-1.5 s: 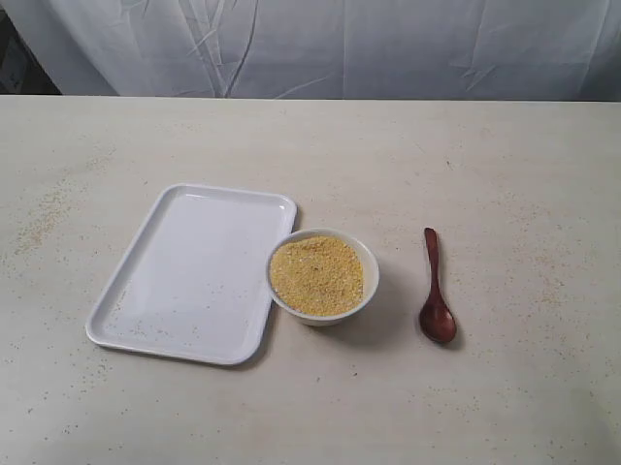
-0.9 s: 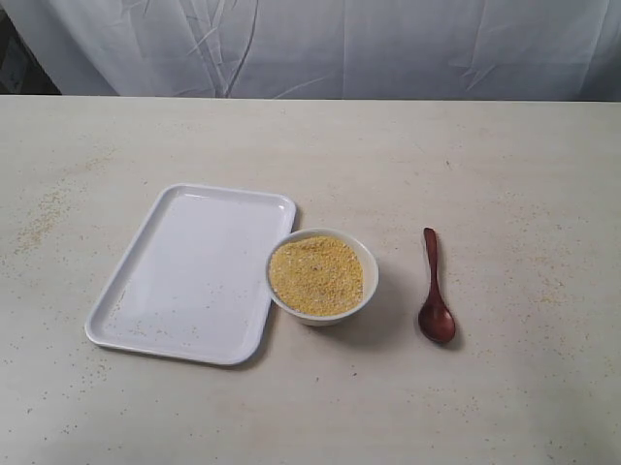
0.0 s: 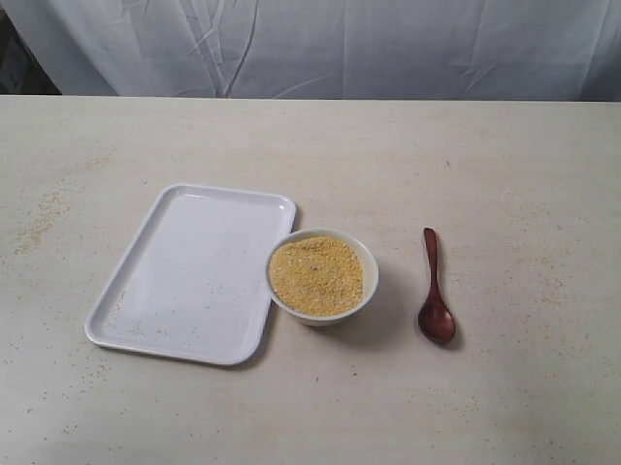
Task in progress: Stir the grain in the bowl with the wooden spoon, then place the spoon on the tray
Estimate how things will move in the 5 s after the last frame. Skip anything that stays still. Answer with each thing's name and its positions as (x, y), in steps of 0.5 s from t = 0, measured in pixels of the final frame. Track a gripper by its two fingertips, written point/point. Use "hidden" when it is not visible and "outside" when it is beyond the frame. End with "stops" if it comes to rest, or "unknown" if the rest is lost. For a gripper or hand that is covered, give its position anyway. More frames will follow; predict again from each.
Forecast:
dark wooden spoon: (436, 292) (436, 292) (436, 292) (415, 282) (380, 267) (345, 252) (338, 249) (338, 249) (338, 249) (335, 198) (315, 219)
robot's right gripper: outside (481, 228)/(485, 229) (423, 250)/(459, 256) (431, 254)/(443, 256) (340, 189)/(350, 196) (336, 204)/(379, 220) (337, 94)/(337, 94) (383, 190)/(390, 200) (325, 185)/(338, 206) (326, 129)/(328, 134) (265, 161)/(267, 158)

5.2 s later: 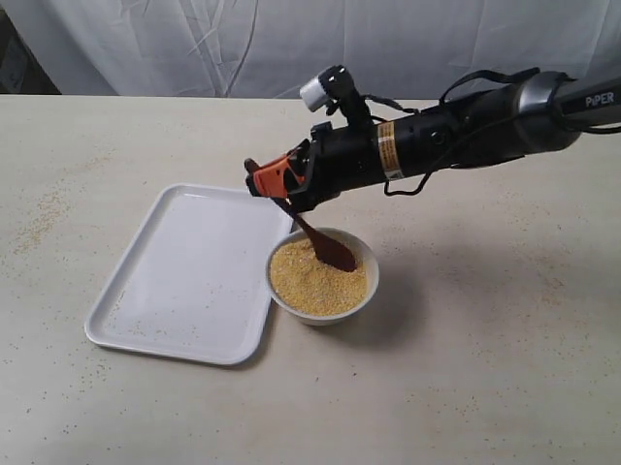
dark wooden spoon: (307, 228) (309, 221) (302, 213) (286, 226) (288, 230) (295, 234) (293, 234) (289, 230) (285, 203) (214, 235) (191, 273)
robot's right gripper: (251, 186)/(254, 182) (238, 180)/(241, 177) (238, 200)/(242, 197) (202, 195)/(205, 190) (224, 197)/(229, 192) (247, 189)/(251, 185) (244, 145)/(249, 140) (227, 188)/(232, 184) (222, 153)/(228, 149) (142, 108)/(149, 109) (138, 208)/(176, 206)

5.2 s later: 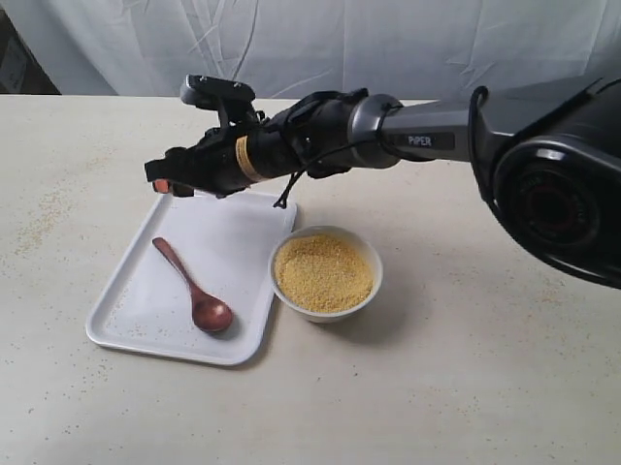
robot's right gripper: (154, 183)/(193, 179) (275, 93)/(275, 93) (341, 80)/(341, 80) (586, 257)/(586, 257) outside outside outside outside outside outside outside

